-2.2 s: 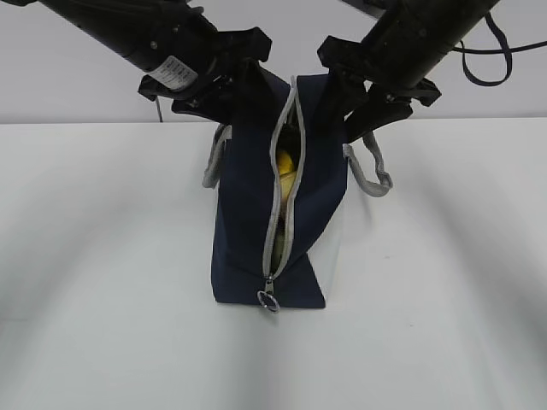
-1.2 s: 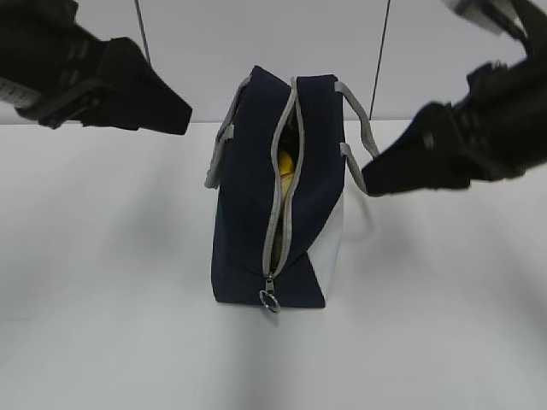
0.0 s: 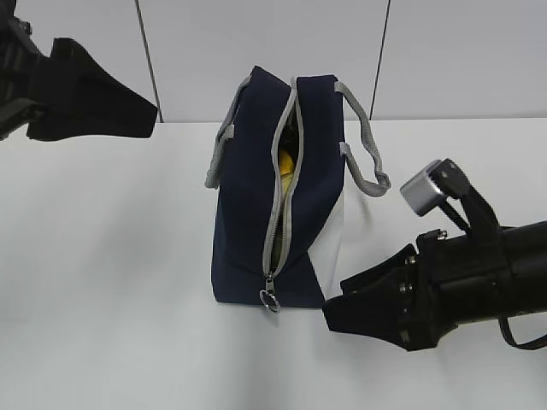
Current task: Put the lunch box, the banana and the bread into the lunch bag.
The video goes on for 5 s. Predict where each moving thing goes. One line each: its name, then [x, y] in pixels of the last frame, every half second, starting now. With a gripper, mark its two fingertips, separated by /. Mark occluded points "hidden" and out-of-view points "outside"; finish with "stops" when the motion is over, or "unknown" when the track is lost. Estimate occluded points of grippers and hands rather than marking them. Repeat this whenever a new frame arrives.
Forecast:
robot's left gripper: [116, 116]/[150, 121] [115, 118]/[148, 124] [113, 123]/[145, 130] [112, 126]/[144, 134] [112, 127]/[144, 136] [111, 129]/[144, 137] [111, 129]/[144, 137] [111, 129]/[144, 137] [111, 130]/[143, 139] [109, 132]/[140, 141] [108, 132]/[140, 142]
robot's right gripper: [329, 318]/[343, 295] [306, 343]/[315, 315] [277, 365]/[285, 334] [271, 341]/[280, 313] [262, 334]/[269, 312] [264, 330]/[268, 316] [265, 335]/[273, 314] [263, 334]/[270, 314] [259, 328]/[266, 307] [258, 319]/[265, 302] [264, 305]/[267, 299]

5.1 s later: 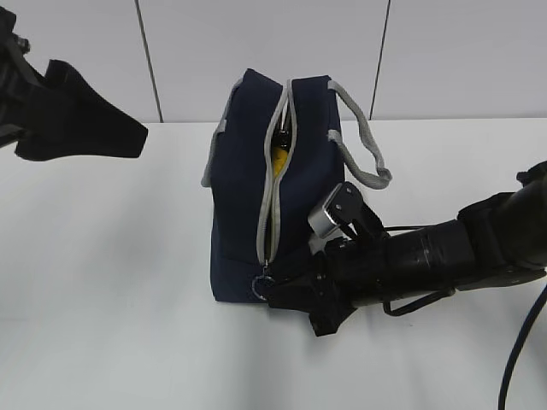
navy lunch bag: [276, 190] [276, 189] [277, 188] [277, 188] [276, 182] [275, 175] [274, 173] [273, 172] [273, 173] stops
robot's left gripper: [108, 132]/[140, 142] [108, 133]/[140, 143] [108, 133]/[140, 143] [108, 133]/[139, 143] [108, 133]/[139, 144] [108, 132]/[139, 146] [108, 131]/[138, 146] [128, 160]/[154, 179] [156, 147]/[186, 152] [190, 168]/[220, 164] [207, 187]/[234, 193]
robot's right gripper: [265, 302]/[266, 301] [274, 300]/[274, 300] [287, 297]/[287, 297] [282, 269]/[282, 269] [273, 214]/[273, 214] [269, 189]/[269, 189] [259, 142]/[259, 142] [270, 105]/[270, 105] [271, 99]/[271, 99] [268, 120]/[268, 120] [263, 123]/[263, 123]

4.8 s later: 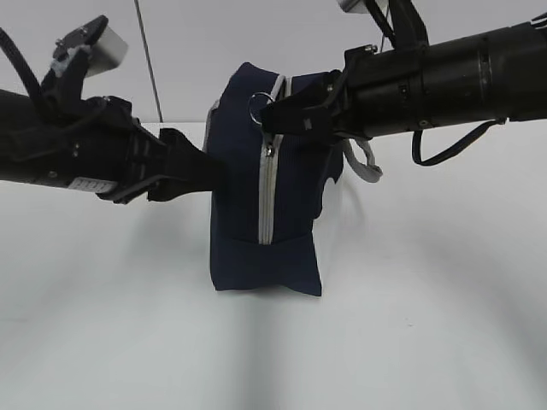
navy lunch bag: [272, 177] [272, 177] [273, 177] [276, 177] [276, 179] [277, 182] [277, 185] [277, 187] stops
robot's left gripper: [199, 175]/[228, 177] [215, 182]/[241, 190] [233, 183]/[240, 186] [241, 184]/[241, 185] [241, 184]/[241, 184] [242, 189]/[243, 190] [243, 194]/[244, 194] [242, 200]/[242, 200] [240, 206]/[240, 206] [241, 214]/[242, 214] [241, 213]/[241, 213]
robot's right gripper: [264, 122]/[264, 122] [262, 124]/[262, 124] [262, 125]/[262, 125] [265, 122]/[265, 122] [262, 101]/[262, 101] [268, 114]/[268, 114] [264, 103]/[264, 103] [264, 95]/[264, 95] [276, 79]/[276, 79] stops

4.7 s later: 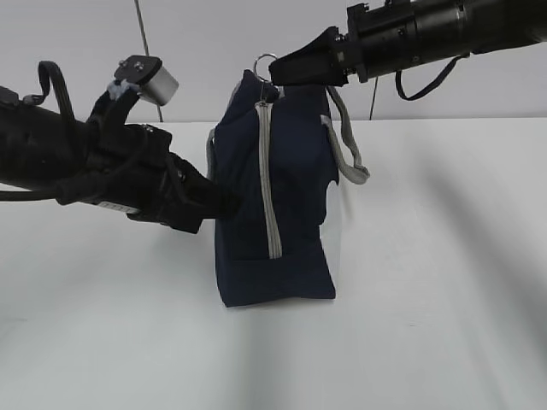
navy lunch bag: [277, 190] [277, 191] [281, 188] [281, 188] [282, 189] [283, 189] [283, 188] [284, 187] [286, 185] [284, 194] [283, 202]
robot's left gripper: [242, 211]/[242, 212] [241, 214]/[242, 214] [186, 169]/[211, 151] [191, 131]/[212, 94] [242, 150]/[261, 124] [254, 139]/[255, 137] [254, 140]/[256, 138] [257, 141]/[258, 139] [258, 144]/[260, 142] [256, 163]/[257, 161] [254, 168]/[256, 167]
robot's right gripper: [274, 75]/[274, 75] [273, 80]/[273, 80] [278, 83]/[278, 83] [279, 85]/[279, 85] [282, 86]/[282, 86] [286, 95]/[286, 95] [282, 85]/[282, 85] [281, 77]/[281, 77] [284, 69]/[284, 69] [293, 51]/[293, 51] [287, 70]/[287, 70]

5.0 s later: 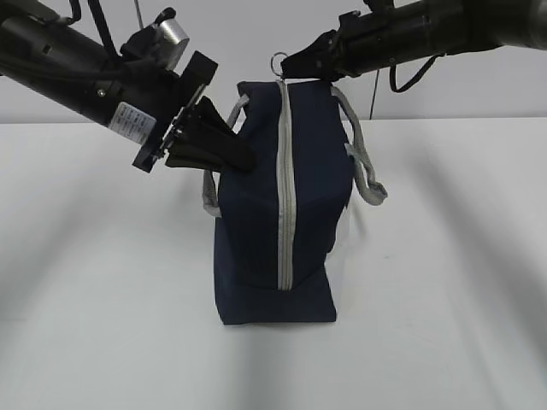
robot's left gripper: [254, 169]/[255, 168] [251, 181]/[252, 180] [234, 182]/[243, 174] [220, 107]/[245, 69] [235, 102]/[254, 75] [235, 98]/[254, 77] [250, 110]/[261, 99] [259, 101]/[260, 100] [273, 106]/[274, 105] [277, 100]/[278, 99] [278, 85]/[279, 85]
robot's right gripper: [285, 70]/[285, 70] [276, 71]/[276, 71] [284, 69]/[284, 69] [290, 77]/[290, 77] [291, 79]/[291, 79] [291, 83]/[291, 83] [291, 85]/[291, 85] [291, 90]/[291, 90] [286, 97]/[286, 97] [287, 95]/[287, 95] [290, 122]/[290, 122]

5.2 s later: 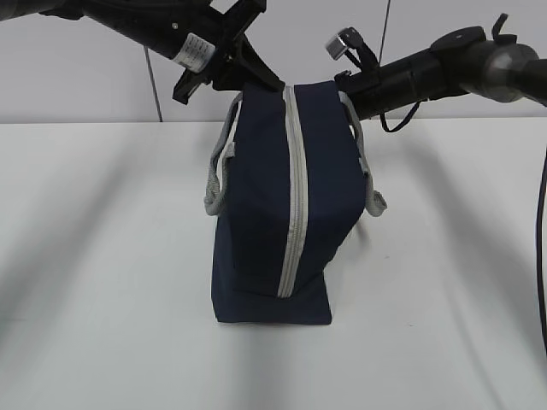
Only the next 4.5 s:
robot's left gripper: [278, 85]/[279, 85] [261, 99]/[285, 79] [188, 51]/[219, 38] [124, 46]/[157, 41] [83, 84]/[121, 81] outside outside outside outside outside
robot's right gripper: [290, 125]/[290, 125] [285, 87]/[293, 82] [334, 41]/[346, 52] [373, 50]/[398, 63] [437, 139]/[473, 143] outside outside outside outside outside

